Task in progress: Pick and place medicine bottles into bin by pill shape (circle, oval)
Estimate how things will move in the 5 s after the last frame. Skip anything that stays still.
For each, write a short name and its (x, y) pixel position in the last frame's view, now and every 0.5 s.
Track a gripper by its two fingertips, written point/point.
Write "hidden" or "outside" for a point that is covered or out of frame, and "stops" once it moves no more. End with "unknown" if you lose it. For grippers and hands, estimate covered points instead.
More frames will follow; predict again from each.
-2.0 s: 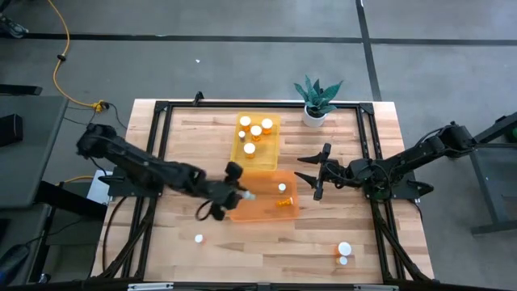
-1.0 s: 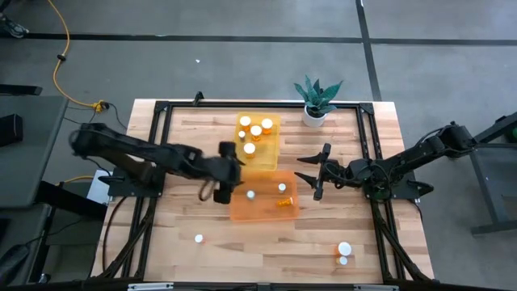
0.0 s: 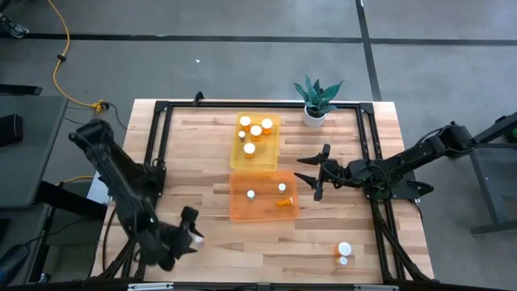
small pink bottle with white cap: (200, 238) (200, 238) hidden hidden (232, 212) hidden (244, 201) stops
robot's left gripper: (204, 236)/(198, 248) (205, 236)/(199, 246) (205, 232)/(198, 242) (203, 235)/(199, 241) (226, 218)/(222, 223) (248, 198)/(245, 203) (251, 196)/(246, 207) (251, 192)/(248, 208) (257, 189)/(254, 206) (252, 186)/(249, 202) (251, 187)/(248, 204)
robot's right gripper: (294, 173)/(296, 161) (294, 173)/(296, 161) (294, 173)/(296, 161) (294, 173)/(296, 161) (294, 173)/(296, 161) (298, 180)/(299, 166) (306, 192)/(308, 178) (337, 220)/(344, 210) (348, 248)/(357, 240) (338, 255)/(351, 245) (337, 249)/(353, 242)

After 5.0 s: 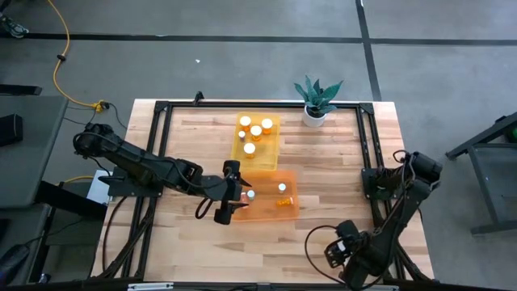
large amber bottle with white cap: (342, 248) hidden hidden hidden hidden hidden hidden (267, 162) stops
robot's left gripper: (251, 187)/(248, 204) (249, 188)/(246, 204) (245, 187)/(242, 203) (233, 167)/(231, 184) (222, 153)/(222, 172) stops
robot's right gripper: (337, 249)/(353, 242) (338, 251)/(354, 245) (337, 253)/(352, 246) (340, 244)/(349, 239) (296, 179)/(303, 172) (273, 157)/(278, 150) (267, 163)/(272, 154) (277, 167)/(282, 152) (316, 226)/(318, 212) (340, 257)/(348, 243) (340, 267)/(349, 254)

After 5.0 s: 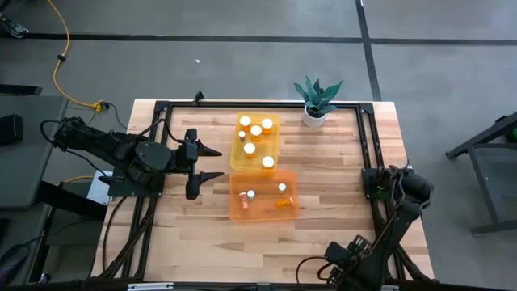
robot's left gripper: (223, 155)/(224, 172) (223, 155)/(224, 172) (223, 155)/(224, 172) (220, 146)/(223, 164) (226, 156)/(228, 172) (225, 146)/(226, 161) (210, 148)/(211, 160) (205, 156)/(205, 157) stops
robot's right gripper: (340, 267)/(349, 254) (340, 265)/(348, 255) (343, 262)/(346, 257) (308, 217)/(310, 212) (278, 200)/(279, 195) (273, 204)/(275, 192) (269, 195)/(270, 179) (298, 189)/(299, 183) (313, 159)/(313, 159) (321, 167)/(321, 167) (321, 170)/(321, 170)

